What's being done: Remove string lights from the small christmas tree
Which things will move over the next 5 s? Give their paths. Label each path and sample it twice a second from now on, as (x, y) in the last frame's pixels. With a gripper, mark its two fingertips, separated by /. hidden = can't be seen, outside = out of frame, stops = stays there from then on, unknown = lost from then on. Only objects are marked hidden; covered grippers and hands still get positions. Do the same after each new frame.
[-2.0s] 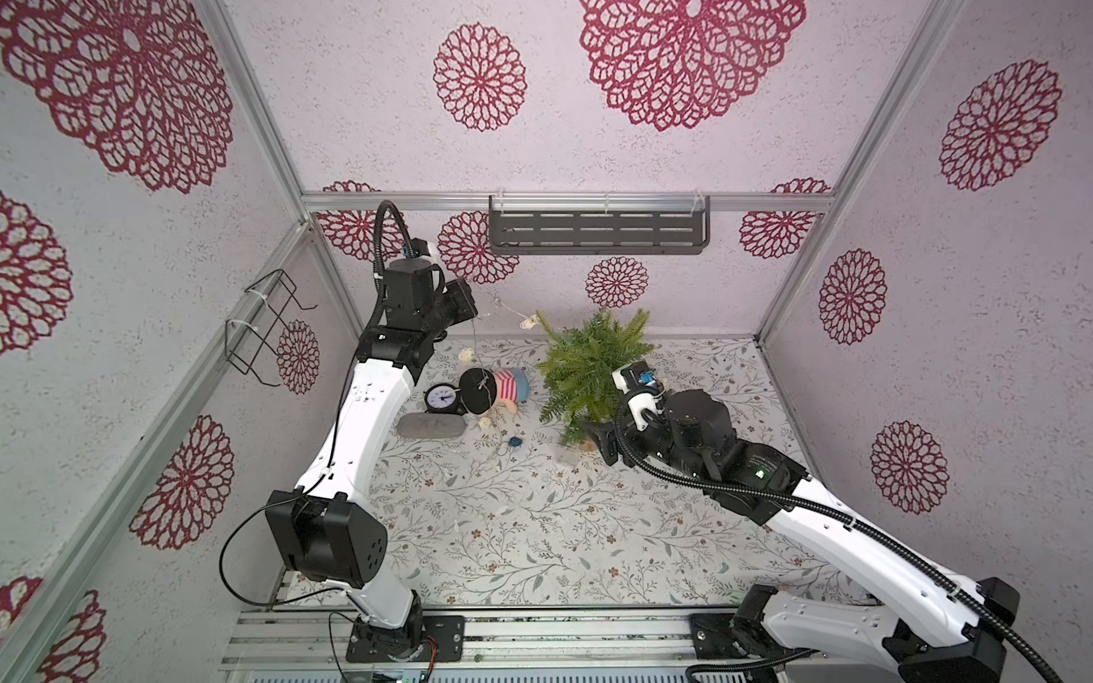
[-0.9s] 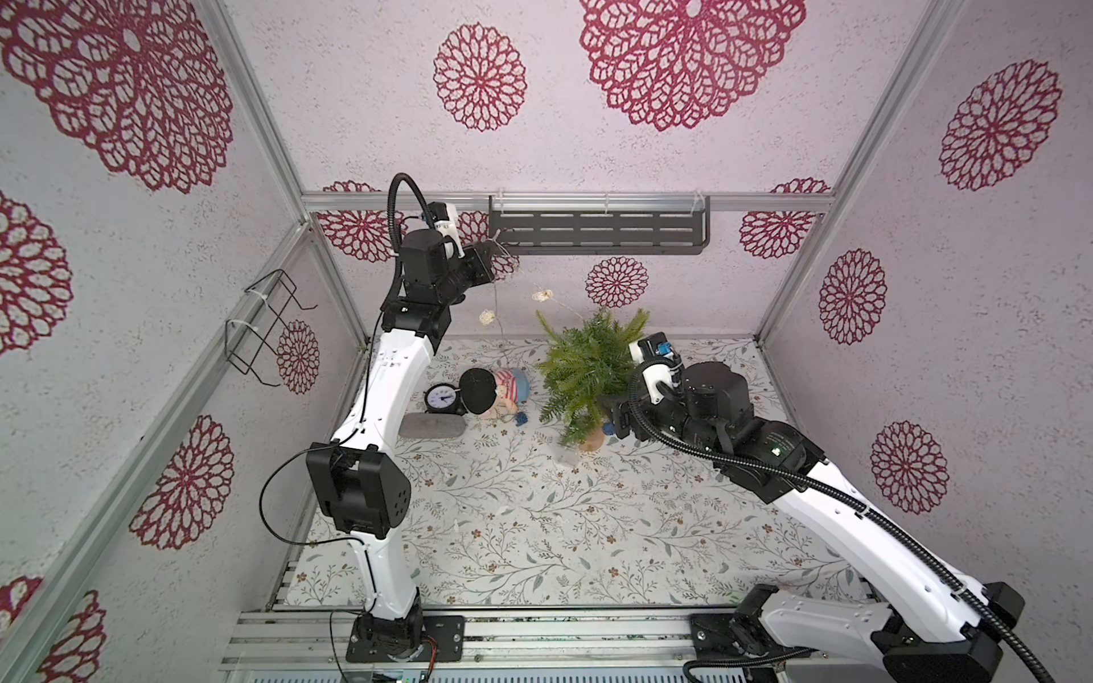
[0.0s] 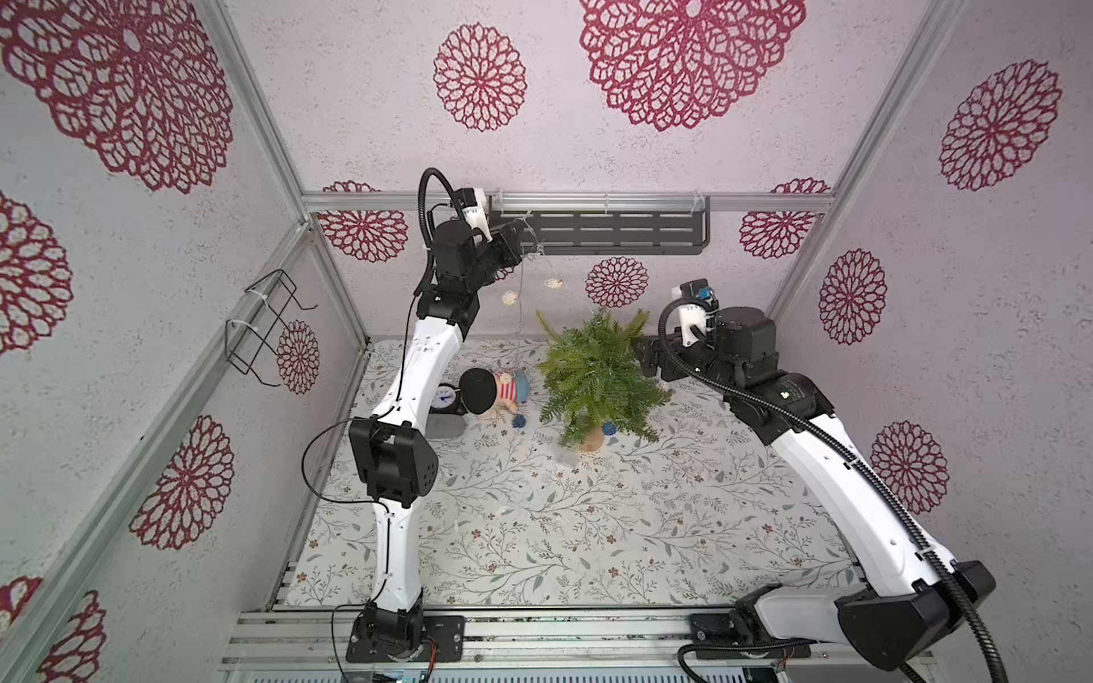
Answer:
string lights with small balls: (540, 372) (545, 367) (553, 366) (566, 363) (578, 359) stops
robot's left gripper: (521, 224)/(522, 224) (535, 219)/(537, 219) (556, 221)/(557, 221) (569, 222)/(571, 222) (585, 230)/(587, 230) (590, 233)/(591, 233) (594, 238)/(595, 238) (598, 240)/(599, 240) (598, 241)/(600, 241) (600, 242)/(601, 242) (610, 245)/(611, 245)
robot's right gripper: (634, 341)/(676, 332) (635, 307)/(669, 301) (623, 281)/(649, 274) (617, 269)/(640, 261) (611, 263)/(630, 257) (600, 261)/(616, 254) (598, 267)/(610, 256) (607, 270)/(619, 259) (607, 286)/(617, 275) stops

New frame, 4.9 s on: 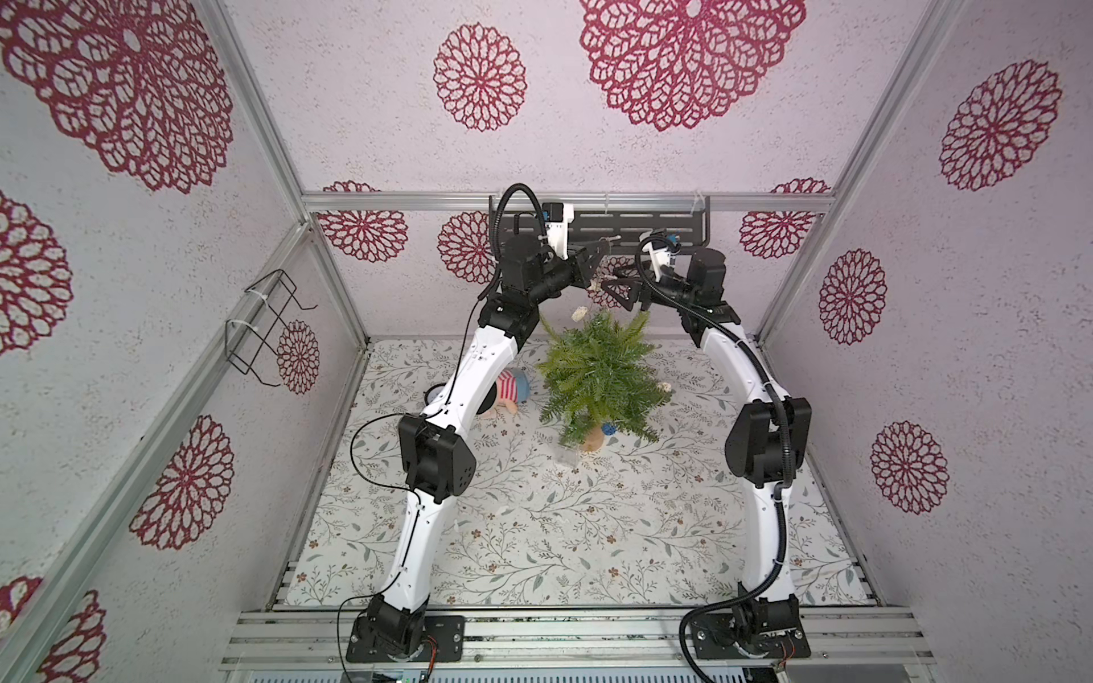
string lights with small balls: (584, 359) (591, 362) (594, 362) (599, 359) (611, 357) (625, 360) (643, 365) (656, 369) (663, 374) (668, 377) (669, 384)
robot's left gripper: (607, 244)/(608, 244) (620, 249)/(621, 249) (621, 251)/(622, 251) (607, 250)/(609, 250) (583, 246)/(611, 248) (556, 250)/(587, 251) (507, 289)/(541, 288) (488, 352)/(519, 348) (483, 404)/(512, 402) (500, 426)/(527, 427) (501, 427)/(528, 429)
robot's right gripper: (604, 282)/(615, 269) (599, 275)/(609, 266) (600, 270)/(604, 267) (610, 271)/(611, 271) (631, 247)/(632, 247) (658, 241)/(659, 241) (683, 235)/(684, 235) (712, 227)/(713, 227) (727, 245)/(728, 245) (750, 244)/(752, 244) (755, 269)/(757, 269)

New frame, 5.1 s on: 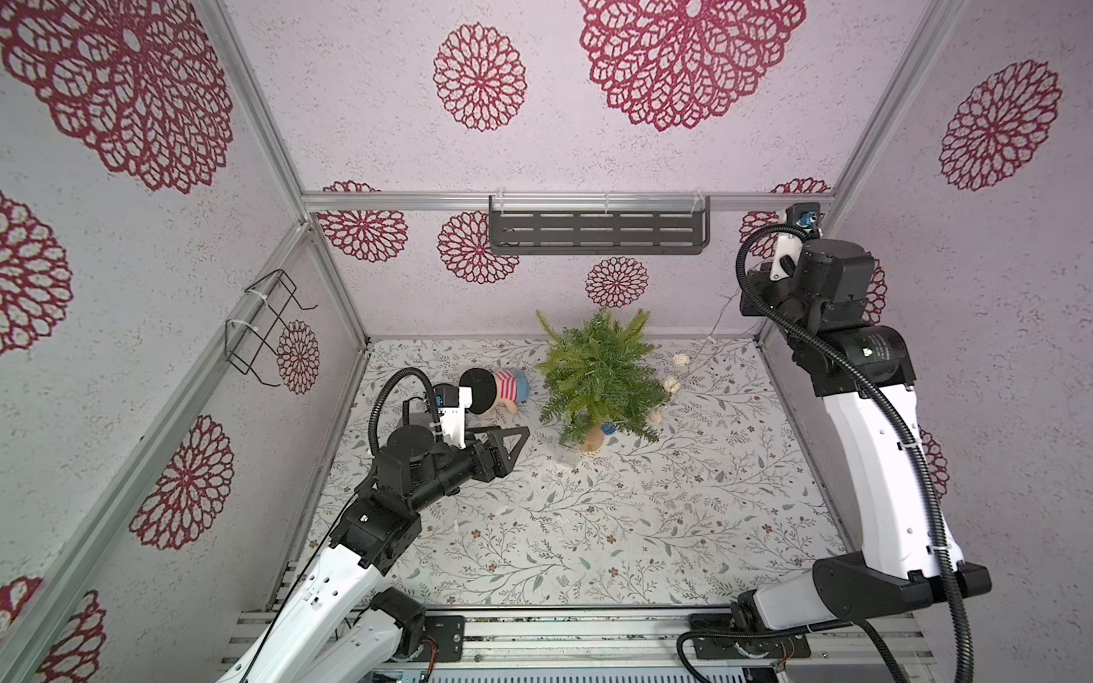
string lights with small balls: (669, 386) (662, 422) (653, 448) (651, 456) (651, 458) (650, 458) (649, 458) (649, 459) (647, 459) (645, 462) (632, 465)
robot's left gripper: (502, 430)/(529, 432) (503, 431)/(530, 431) (506, 437)/(532, 434) (509, 436)/(535, 431) (511, 437)/(536, 431) (511, 439)/(537, 433) (510, 440)/(536, 434) (512, 434)/(538, 428) (513, 433)/(539, 427) (518, 432)/(544, 426) (530, 444)/(553, 437)
robot's right gripper: (763, 268)/(765, 268) (766, 320)/(769, 320) (736, 402)/(738, 403) (721, 451)/(723, 451) (706, 460)/(726, 471) (680, 454)/(698, 460) (656, 451)/(670, 450) (651, 453)/(659, 452) (653, 448)/(654, 448) (654, 453)/(655, 453) (624, 458)/(625, 458)

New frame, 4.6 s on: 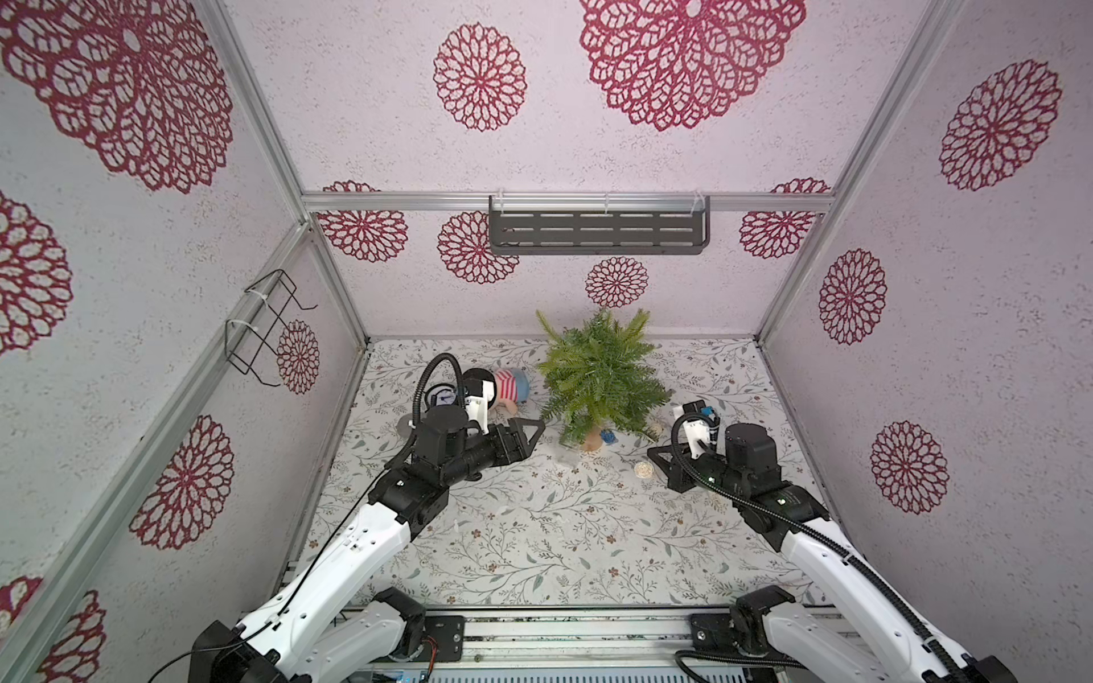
string lights with small balls: (644, 463) (627, 465) (611, 468) (607, 471) (606, 473) (606, 473) (600, 465) (591, 459) (582, 458) (575, 462) (605, 481)
robot's left gripper: (518, 432)/(544, 426) (537, 451)/(560, 444) (565, 456)/(582, 446) (580, 458)/(596, 448) (594, 455)/(602, 449) (597, 450)/(599, 448) (586, 443)/(587, 443) (561, 431)/(563, 431) (539, 418)/(541, 418) (540, 442)/(541, 441) (616, 474)/(617, 475)
robot's right gripper: (648, 453)/(649, 453) (614, 463)/(614, 462) (596, 474)/(597, 474) (589, 485)/(589, 484) (589, 484)/(589, 483) (589, 487)/(590, 486) (579, 492)/(588, 480) (578, 492)/(594, 473) (578, 484)/(596, 464) (597, 469)/(621, 452) (647, 463)/(680, 457)

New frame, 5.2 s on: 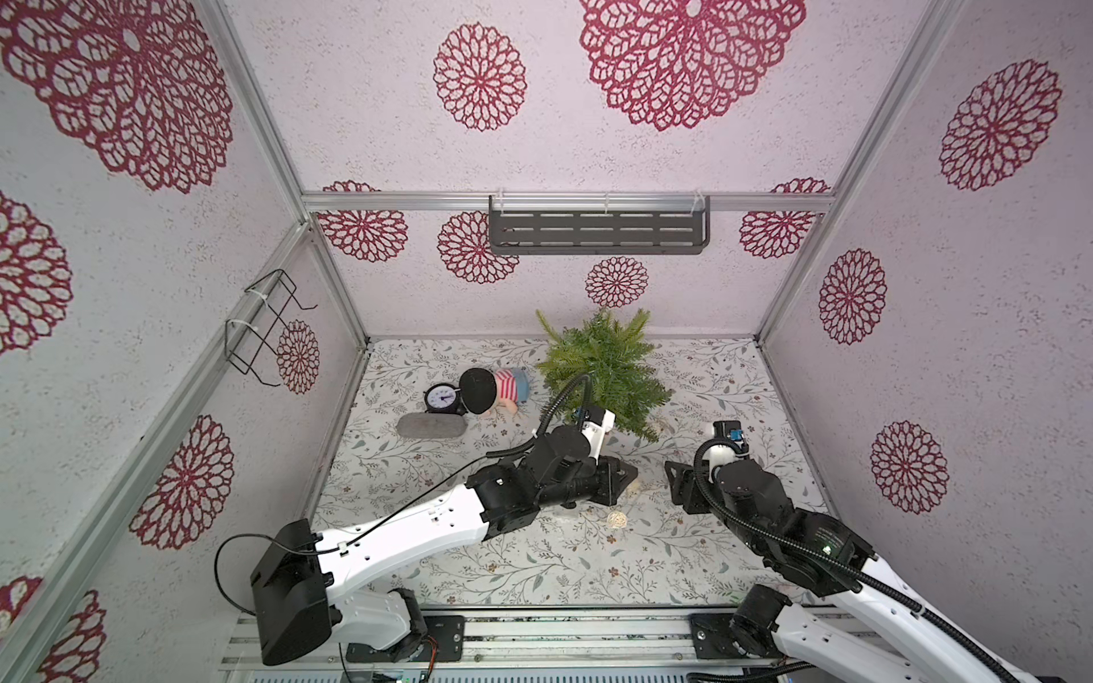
string lights with small balls: (617, 487) (632, 495) stops
robot's left gripper: (633, 473)/(637, 473) (641, 474)/(661, 479) (623, 468)/(647, 474) (578, 466)/(605, 474) (498, 453)/(525, 450) (463, 451)/(492, 440) (425, 428)/(467, 414) (388, 416)/(433, 404) (393, 437)/(437, 429) (389, 424)/(431, 416) (379, 428)/(421, 419)
robot's right gripper: (664, 466)/(699, 465) (677, 476)/(712, 479) (673, 478)/(709, 484) (704, 447)/(739, 462) (733, 451)/(779, 469) (717, 434)/(762, 445) stops

